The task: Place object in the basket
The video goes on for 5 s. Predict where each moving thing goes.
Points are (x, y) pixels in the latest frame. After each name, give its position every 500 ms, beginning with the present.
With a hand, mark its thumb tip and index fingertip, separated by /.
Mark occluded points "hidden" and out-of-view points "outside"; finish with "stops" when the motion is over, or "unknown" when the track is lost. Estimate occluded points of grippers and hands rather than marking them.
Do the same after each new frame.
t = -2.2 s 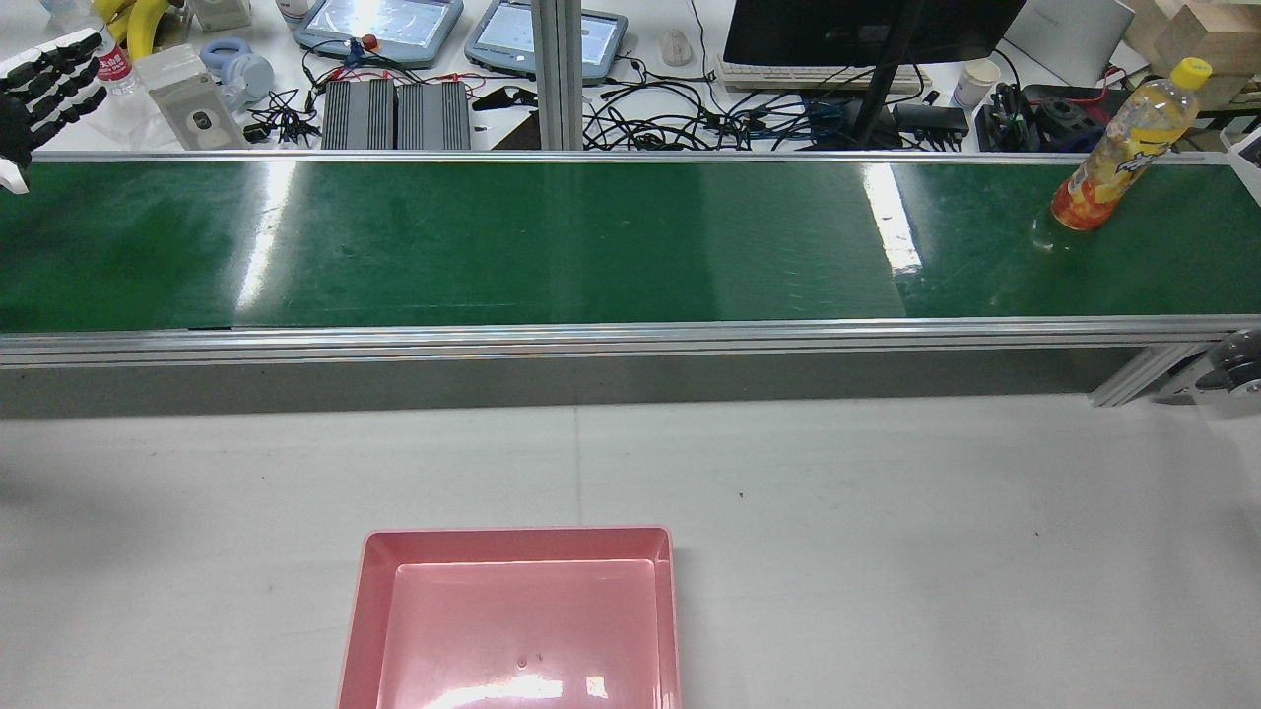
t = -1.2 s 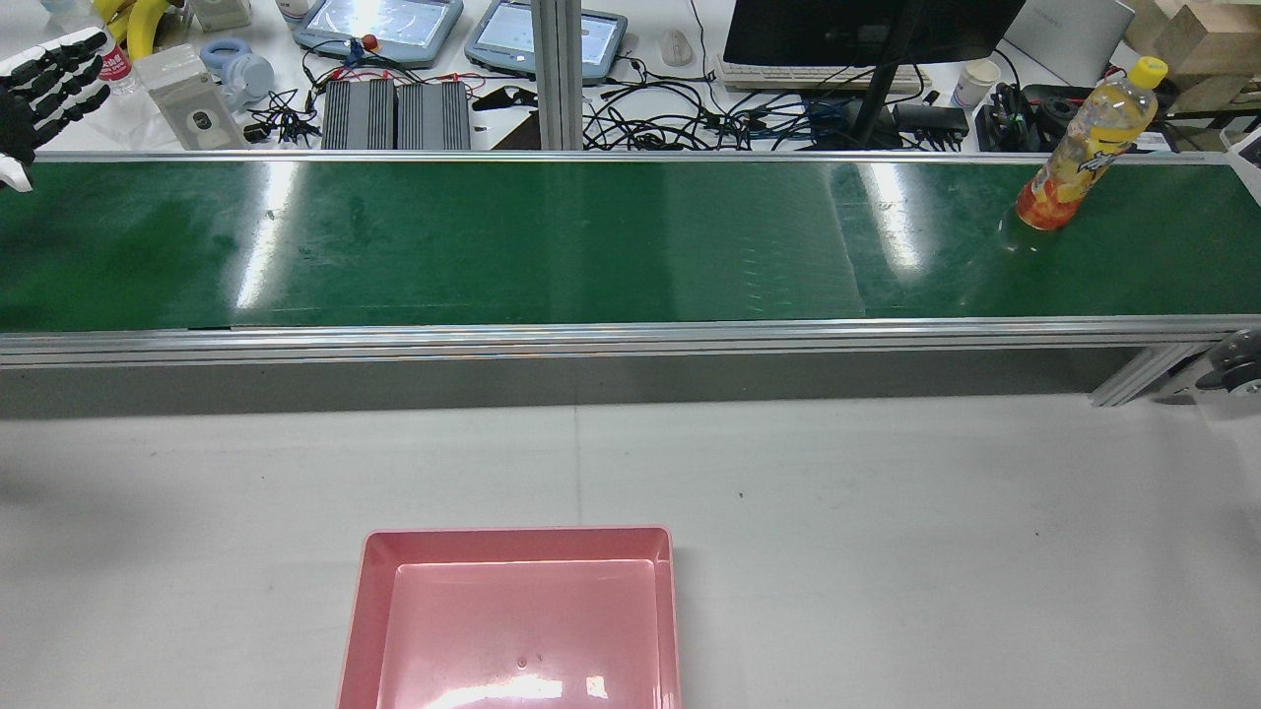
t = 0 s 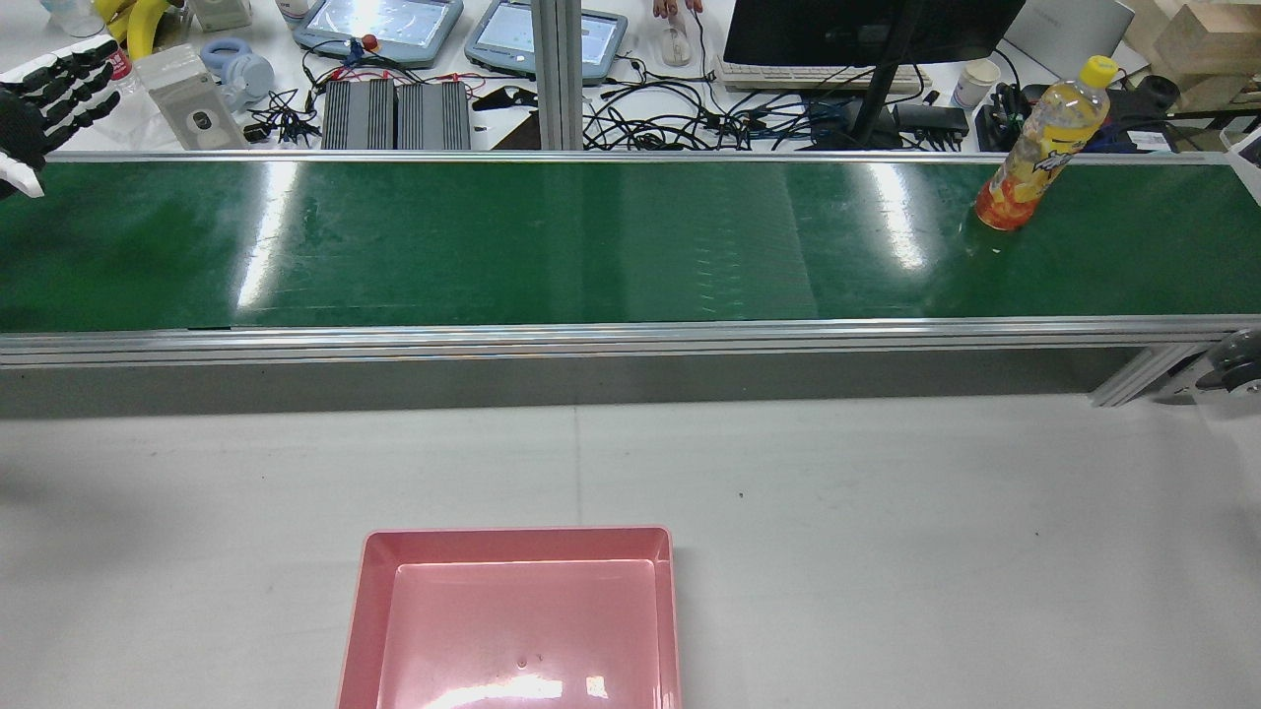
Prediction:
yellow-capped drink bottle: (1042, 148) (1025, 147) (1005, 146) (985, 146) (966, 146) (947, 146) (928, 146) (907, 144) (887, 144) (867, 144) (847, 144)
human hand on the right: (699, 12)/(676, 18) (697, 31)/(687, 53) (694, 31)/(684, 53) (694, 31)/(684, 53) (695, 31)/(686, 53) (697, 31)/(689, 53) (695, 32)/(687, 53) (691, 40)/(679, 51) stops

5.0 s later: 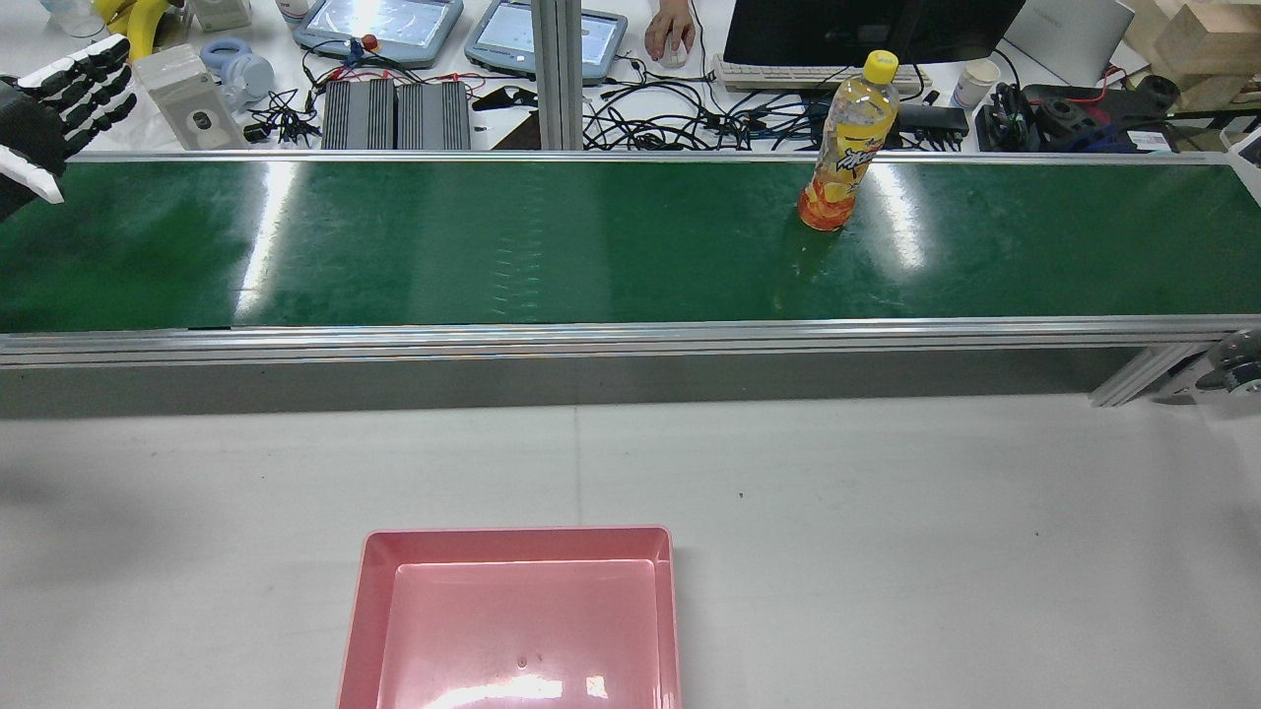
yellow-capped drink bottle: (847, 144) (829, 144) (808, 144) (787, 144) (766, 144) (744, 144) (725, 142) (704, 142) (683, 142) (662, 142) (641, 142)

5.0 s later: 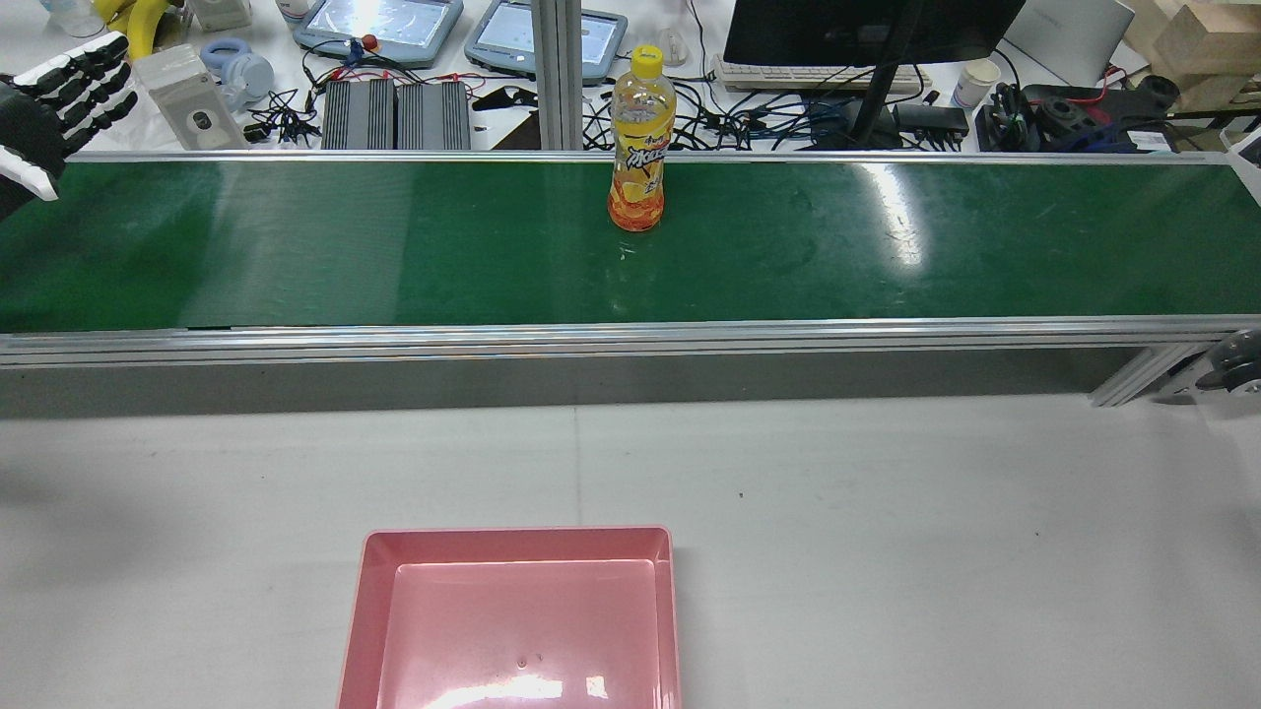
yellow-capped drink bottle: (640, 142) (619, 140) (596, 140) (573, 140) (551, 140) (530, 140) (509, 140) (489, 140) (466, 138) (444, 138) (423, 137)
left robot hand: (53, 197)/(124, 35) (53, 197)/(124, 35) (53, 197)/(124, 35) (53, 197)/(124, 35) (53, 197)/(124, 35) (53, 197)/(124, 35) (52, 198)/(124, 37) (56, 197)/(126, 39) (56, 199)/(124, 43) (64, 200)/(132, 42) (110, 197)/(170, 39)

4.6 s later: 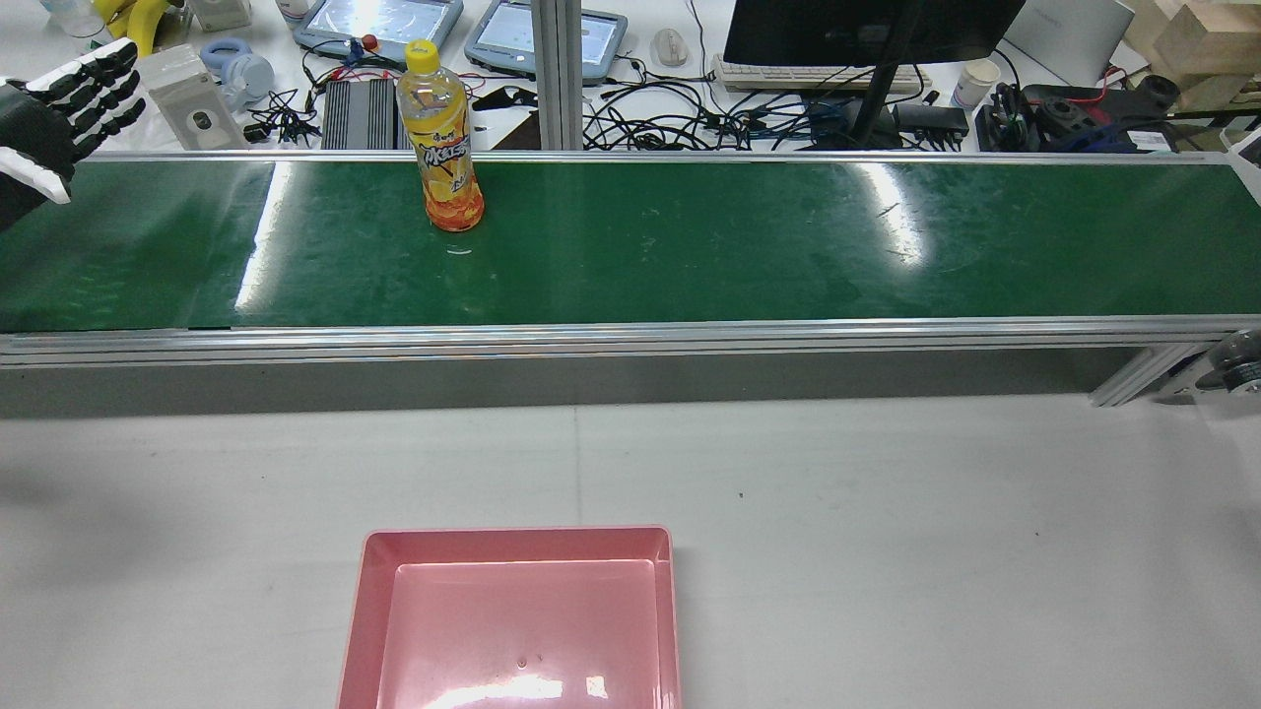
yellow-capped drink bottle: (439, 138) (418, 137) (396, 137) (374, 136) (352, 136) (330, 136) (312, 136) (320, 137) (324, 131) (300, 107) (354, 179)
left robot hand: (67, 201)/(134, 41) (124, 196)/(182, 39) (181, 192)/(230, 36) (238, 187)/(278, 34) (267, 196)/(301, 52) (292, 203)/(322, 67) (314, 191)/(354, 50) (346, 188)/(387, 74) (366, 152)/(368, 84) (350, 123)/(358, 60) (399, 202)/(419, 129)

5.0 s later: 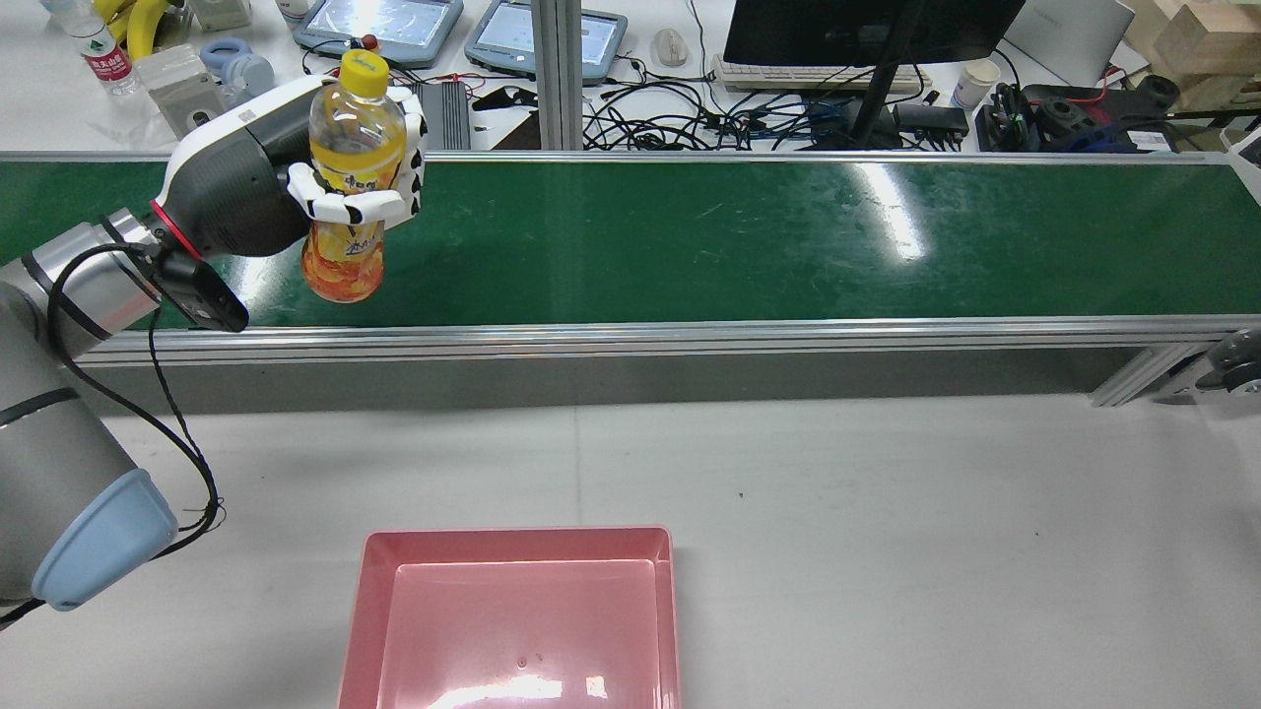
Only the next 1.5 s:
yellow-capped drink bottle: (355, 179) (429, 308) (488, 429) (485, 490)
left robot hand: (400, 203)/(420, 130) (478, 347)/(510, 258) (533, 468)/(572, 383) (527, 565)/(583, 439)

